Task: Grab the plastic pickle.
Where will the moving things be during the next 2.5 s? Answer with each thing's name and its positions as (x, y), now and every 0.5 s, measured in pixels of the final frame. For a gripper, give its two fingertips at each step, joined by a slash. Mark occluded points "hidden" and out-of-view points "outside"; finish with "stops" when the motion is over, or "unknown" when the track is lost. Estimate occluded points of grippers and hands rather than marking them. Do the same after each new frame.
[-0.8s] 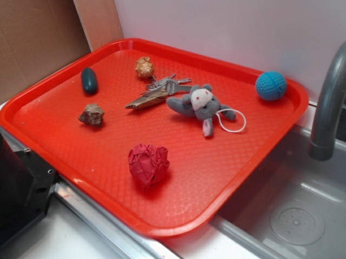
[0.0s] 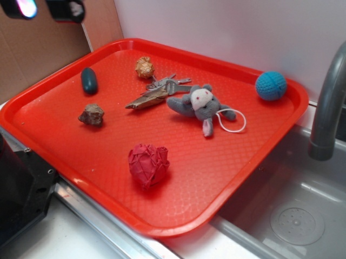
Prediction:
dark green plastic pickle: (89, 80) (89, 80) (89, 80) (110, 70) (81, 56) (48, 44)
tan spiral seashell: (144, 68) (144, 68) (144, 68) (162, 60) (165, 58) (165, 58)
robot's right gripper: (32, 16)/(71, 19) (42, 46)/(80, 42) (77, 75)/(113, 70) (100, 76)/(132, 73) (97, 75)/(119, 73) (48, 37)/(68, 36)

